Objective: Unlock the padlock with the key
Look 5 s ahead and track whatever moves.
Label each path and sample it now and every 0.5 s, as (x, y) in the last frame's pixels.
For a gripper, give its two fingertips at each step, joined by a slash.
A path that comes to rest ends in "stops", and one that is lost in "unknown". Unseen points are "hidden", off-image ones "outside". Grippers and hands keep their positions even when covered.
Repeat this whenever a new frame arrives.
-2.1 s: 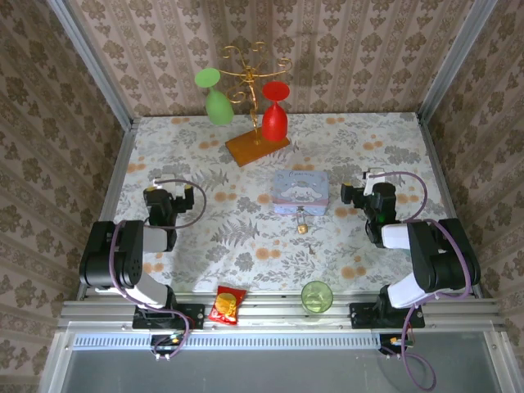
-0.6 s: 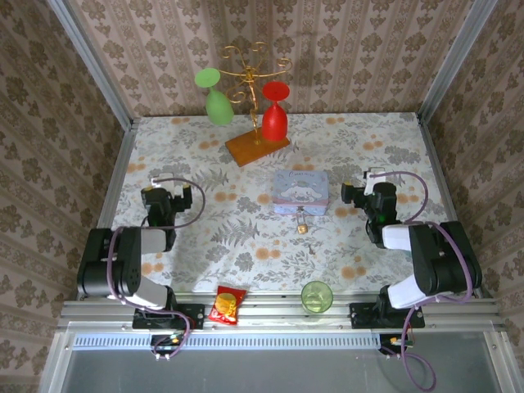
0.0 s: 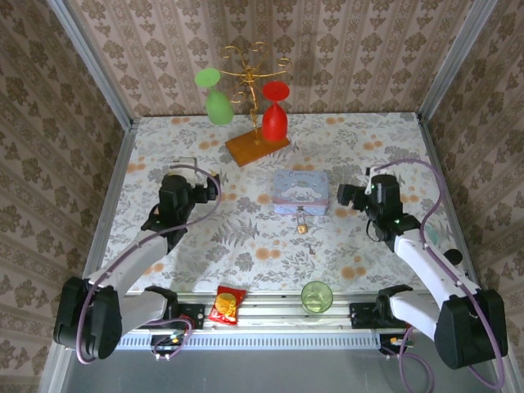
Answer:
small metal key: (310, 250) (310, 250) hidden hidden hidden hidden (285, 209) (279, 199) (280, 207) stops
robot's left gripper: (182, 173)/(212, 174) (228, 198)/(254, 201) (241, 208)/(265, 210) (242, 209)/(267, 212) (243, 210)/(267, 212) (251, 206)/(269, 200) (271, 203)/(271, 182) (280, 206)/(278, 184) (279, 199)/(278, 184) (278, 193)/(278, 188) (277, 199)/(278, 192)
robot's right gripper: (345, 186)/(373, 190) (322, 236)/(343, 236) (309, 252)/(326, 249) (312, 251)/(323, 248) (302, 244)/(303, 244) (301, 233)/(301, 233) (289, 195)/(290, 195) (280, 190)/(280, 190) (282, 202)/(282, 201) stops

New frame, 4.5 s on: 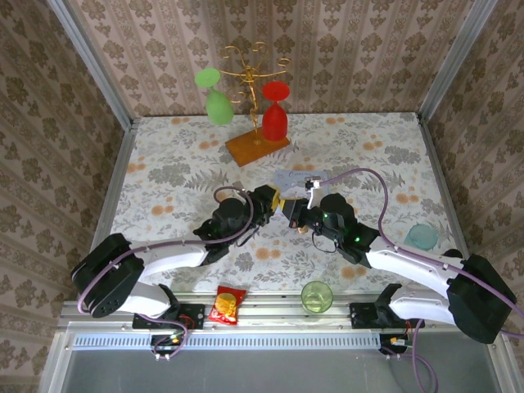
small metal key: (278, 205) (277, 204) (276, 204) (276, 204) (278, 204) (278, 196) (278, 166) (279, 167) (279, 169) (279, 171) (280, 175)
robot's left gripper: (278, 193)/(278, 188) (277, 199)/(278, 192) (280, 204)/(281, 190) (281, 201)/(280, 189) (280, 196)/(279, 193) (279, 194)/(279, 194) (277, 160)/(277, 160) stops
robot's right gripper: (282, 201)/(282, 201) (283, 203)/(283, 203) (282, 203)/(282, 203) (276, 201)/(276, 201) (278, 201)/(278, 201) (277, 203)/(285, 201) (280, 194)/(285, 190) (278, 186)/(279, 182) (274, 185)/(274, 183) (273, 183)/(273, 181) (273, 181)/(273, 181)

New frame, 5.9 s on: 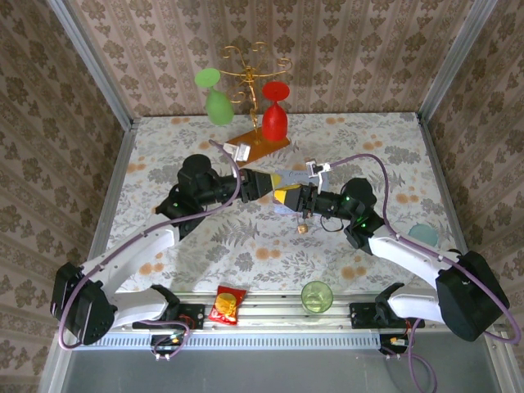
small metal key: (280, 183) (276, 184) (273, 184) (272, 181) (271, 177) (271, 179) (272, 183) (291, 197) (310, 212) (325, 225) (323, 229)
robot's left gripper: (276, 177)/(280, 179) (277, 182)/(278, 182) (274, 174)/(274, 174) (272, 169)/(272, 169) (272, 168)/(272, 168) (272, 167)/(272, 167) (258, 164)/(271, 170) (278, 205)/(296, 206) (285, 225)/(302, 223) (294, 223)/(308, 221) (301, 224)/(308, 223)
robot's right gripper: (275, 193)/(275, 193) (275, 191)/(275, 191) (274, 189)/(275, 185) (273, 183)/(272, 180) (271, 182)/(270, 180) (271, 179)/(271, 178) (276, 186)/(276, 186) (315, 214)/(315, 214) (328, 226)/(328, 226) (329, 229)/(329, 230) (327, 231)/(327, 231)

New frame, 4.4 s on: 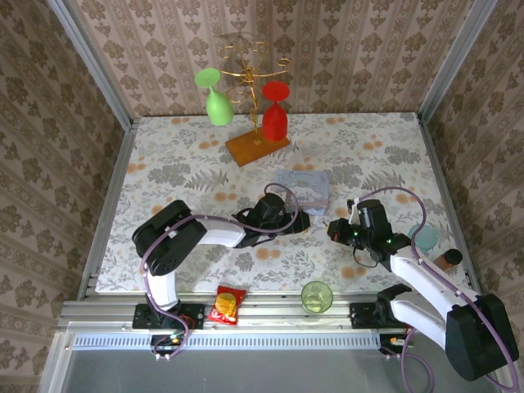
small metal key: (326, 224) (324, 228) (320, 230) (317, 231) (314, 230) (313, 228) (310, 223) (313, 219) (315, 216) stops
brass padlock: (302, 226) (304, 227) (305, 225) (306, 224) (306, 222) (306, 220) (305, 216) (307, 212) (309, 209) stops
robot's left gripper: (293, 223)/(308, 220) (301, 224)/(309, 223) (304, 224)/(306, 224) (303, 221)/(304, 221) (303, 218)/(304, 218) (303, 218)/(303, 218) (301, 213)/(302, 213) (303, 209)/(303, 209) (306, 209)/(306, 209) stops
robot's right gripper: (328, 228)/(329, 228) (327, 231)/(328, 231) (324, 235)/(325, 235) (317, 234)/(317, 235) (314, 233)/(314, 233) (314, 230)/(314, 230) (312, 225)/(312, 225) (314, 220)/(314, 220) (317, 220)/(317, 221) (316, 217)/(316, 217) (318, 212)/(318, 213)

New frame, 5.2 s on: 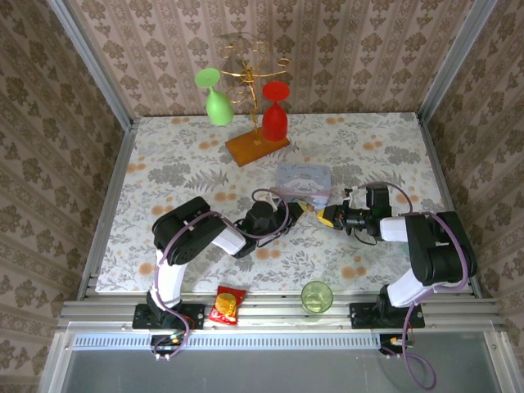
small metal key: (316, 213) (314, 215) (312, 221) (317, 219) (329, 214) (336, 215) (339, 219) (328, 225) (319, 225) (316, 224) (315, 223)
robot's left gripper: (305, 208)/(305, 208) (303, 210)/(304, 210) (302, 213)/(303, 212) (297, 215)/(303, 210) (300, 220)/(312, 215) (303, 218)/(316, 213) (307, 212)/(314, 210) (309, 211)/(310, 211) stops
robot's right gripper: (317, 215)/(317, 215) (314, 219)/(314, 219) (313, 224)/(313, 224) (315, 225)/(315, 226) (332, 216)/(333, 216) (338, 219)/(339, 219) (339, 219)/(340, 220) (332, 224)/(332, 225) (321, 229)/(321, 229) (319, 233)/(319, 233) (316, 226)/(316, 227)

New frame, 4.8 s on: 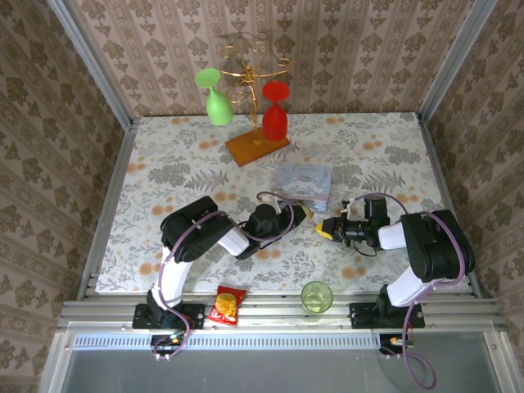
lavender cartoon tin box: (302, 187) (304, 187) (306, 188) (308, 188) (309, 188) (311, 190) (312, 191) (313, 191) (315, 193) stops
robot's right gripper: (316, 228)/(316, 228) (315, 222)/(315, 223) (318, 222)/(318, 222) (317, 222)/(317, 222) (317, 221)/(317, 221) (320, 220)/(321, 220) (320, 218)/(320, 218) (316, 216)/(316, 216) (317, 224)/(318, 224) stops

